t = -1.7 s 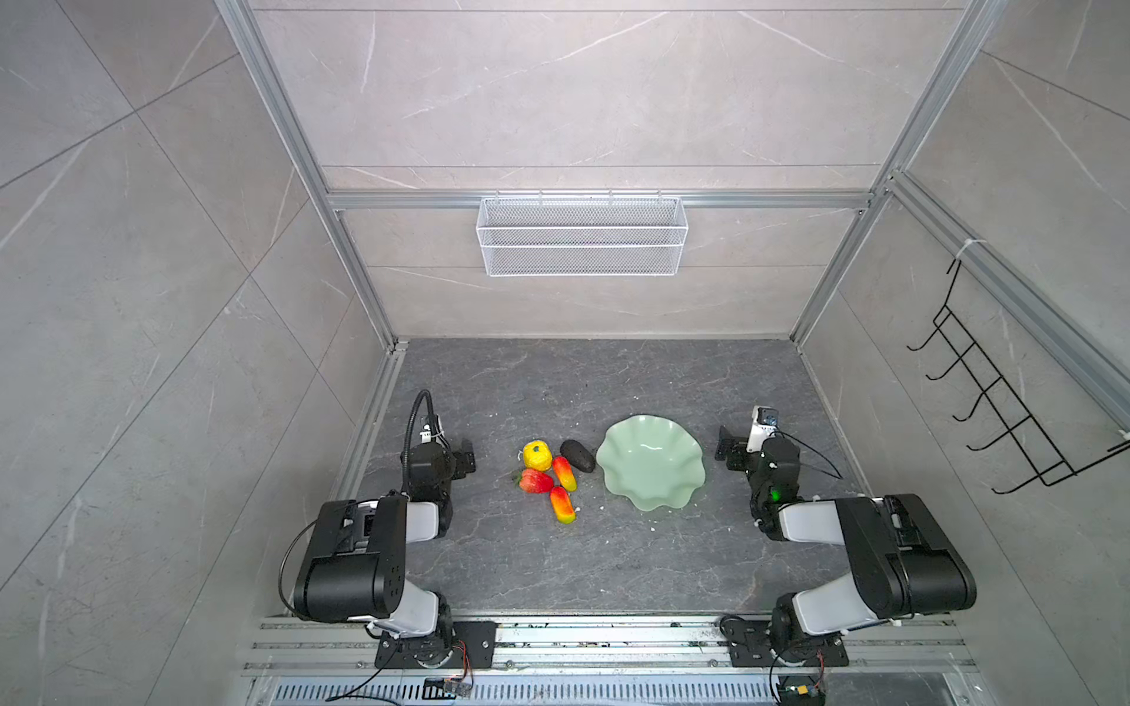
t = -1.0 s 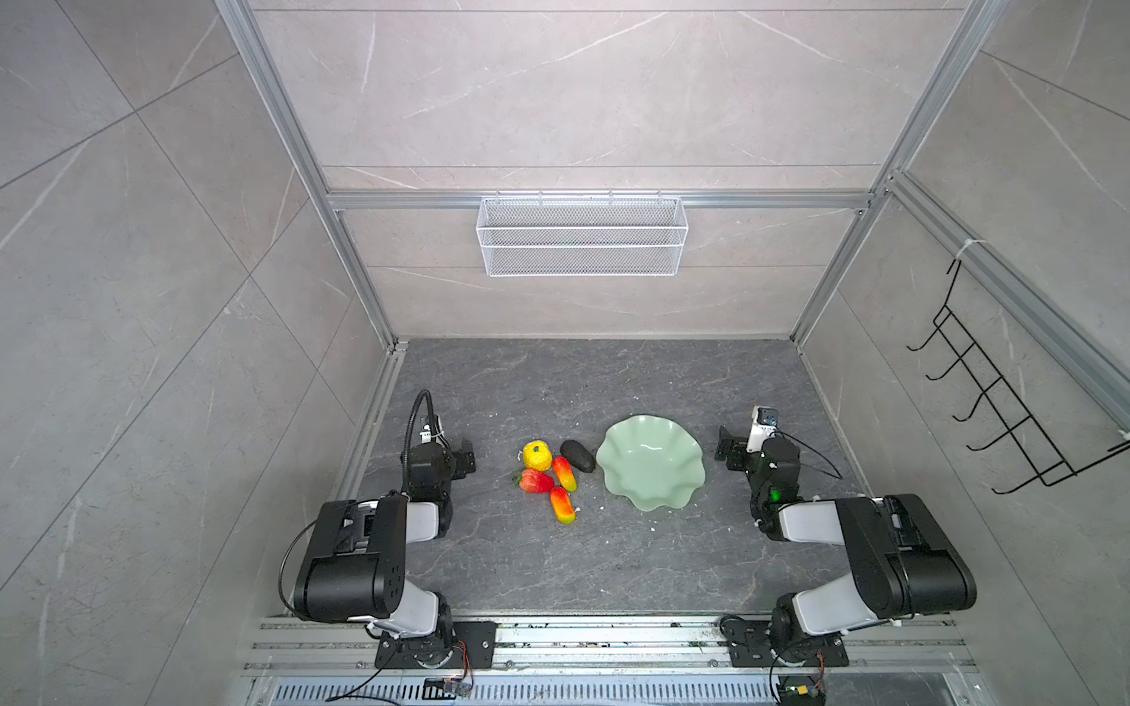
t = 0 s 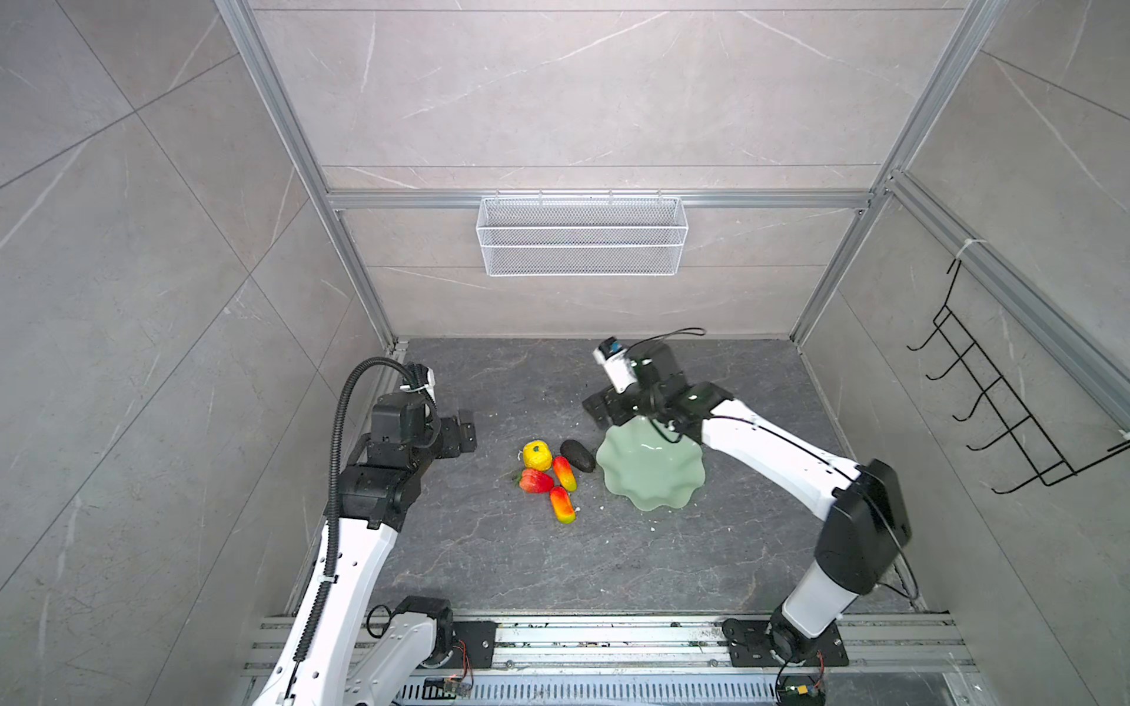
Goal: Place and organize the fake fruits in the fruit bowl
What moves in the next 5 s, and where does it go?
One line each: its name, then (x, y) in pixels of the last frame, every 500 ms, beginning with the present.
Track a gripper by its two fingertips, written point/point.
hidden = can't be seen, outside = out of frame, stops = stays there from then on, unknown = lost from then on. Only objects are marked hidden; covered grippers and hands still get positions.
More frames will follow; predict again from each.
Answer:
yellow round fruit: (537, 455) (537, 455) (537, 455) (538, 454) (586, 431) (636, 441) (645, 458) stops
left gripper: (473, 445)/(473, 425) (479, 468)/(479, 447) (482, 482)/(482, 461) stops
right gripper: (600, 425)/(586, 406) (559, 452)/(545, 432) (536, 466)/(523, 448) (538, 462)/(525, 446) (589, 442)/(577, 424) (638, 451)/(627, 432) (642, 467)/(631, 447) (614, 453)/(601, 432) (590, 453)/(574, 433) (578, 465)/(561, 447) (575, 464)/(560, 447)

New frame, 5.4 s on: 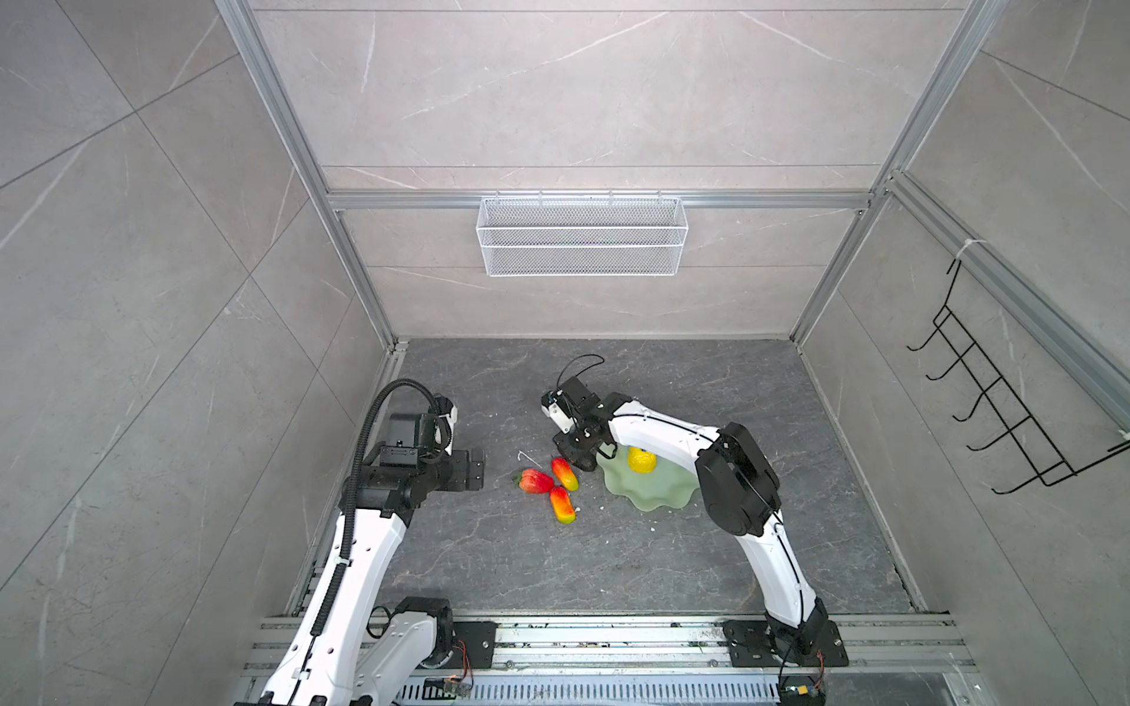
dark avocado: (577, 455) (577, 450) (599, 426) (669, 428) (670, 448) (663, 455) (660, 463) stops
red-yellow mango: (565, 473) (565, 473) (565, 473) (565, 473) (565, 473) (565, 473) (565, 473) (565, 473) (565, 473) (567, 473) (591, 461)
right gripper: (574, 462)/(560, 447) (574, 458)/(560, 441) (600, 433)/(589, 415) (669, 435)/(660, 417) (672, 451)/(664, 434) (665, 452)/(657, 434) (644, 453)/(634, 432) (605, 464)/(592, 443) (570, 483)/(556, 463) (567, 484)/(554, 466) (597, 478)/(582, 460)

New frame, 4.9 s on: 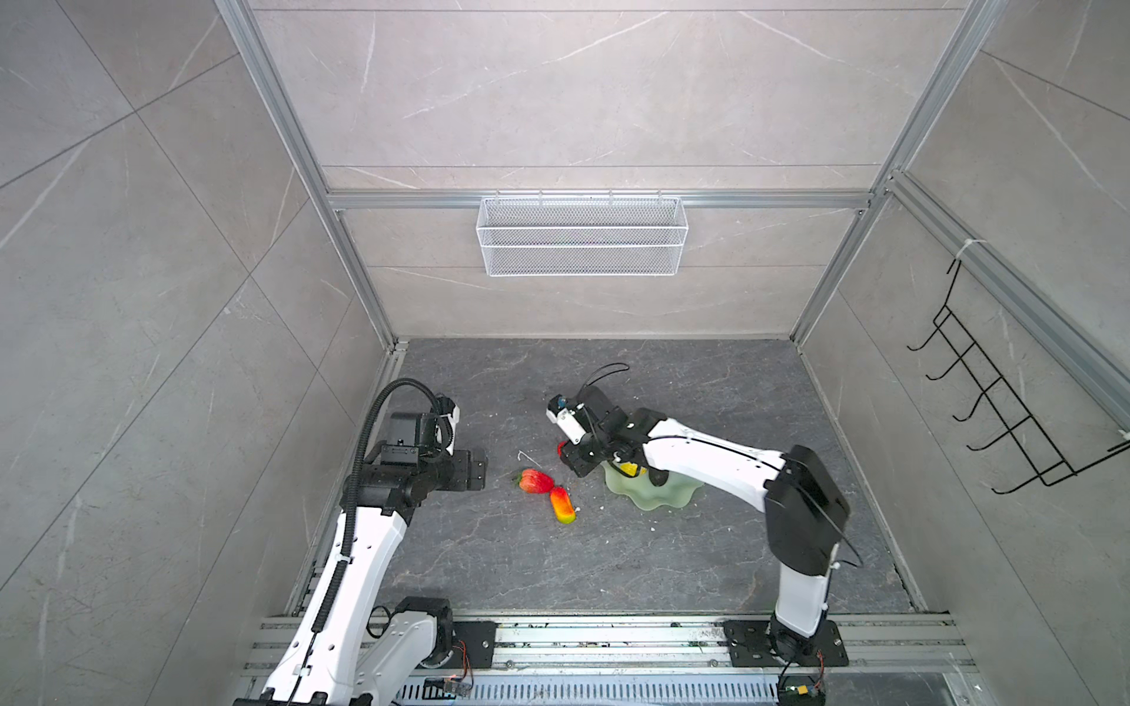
red-yellow mango: (572, 457) (643, 473) (637, 484) stops
red strawberry: (535, 482) (535, 482) (535, 482) (535, 482) (535, 482) (535, 482) (541, 475) (588, 453) (678, 433) (669, 436) (657, 434)
right gripper: (579, 473)/(565, 455) (644, 492)/(629, 473) (637, 498)/(623, 478) (614, 493)/(597, 472) (550, 500)/(534, 482) (533, 495)/(517, 479) (541, 488)/(525, 471) (588, 466)/(573, 448) (669, 444)/(662, 423) (660, 447)/(653, 427) (650, 447)/(641, 425)

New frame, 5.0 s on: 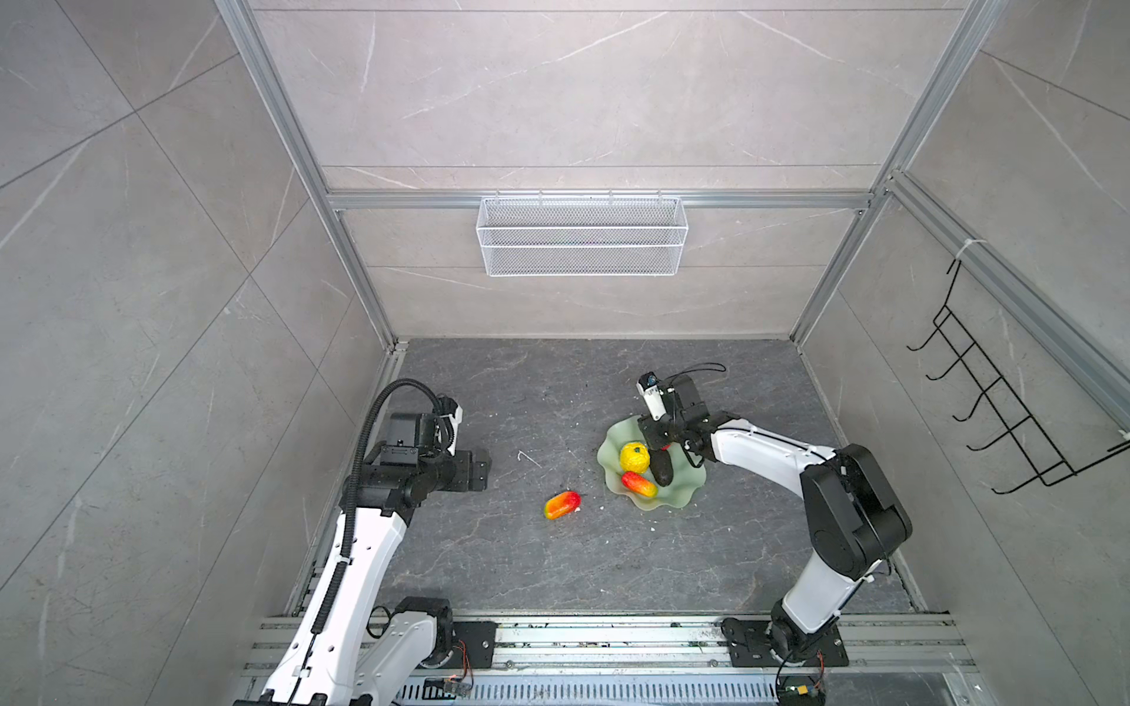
red-orange mango: (561, 505) (561, 505) (561, 505) (561, 505) (561, 497) (569, 478) (642, 463) (688, 455) (682, 459) stops
right gripper: (650, 447)/(641, 425) (636, 441)/(625, 420) (597, 514)/(574, 497) (583, 520)/(561, 506) (577, 515)/(554, 502) (588, 499)/(565, 485) (644, 478)/(634, 459) (688, 458)/(686, 435) (706, 438)/(706, 415) (728, 448)/(732, 425) (725, 462)/(729, 442)

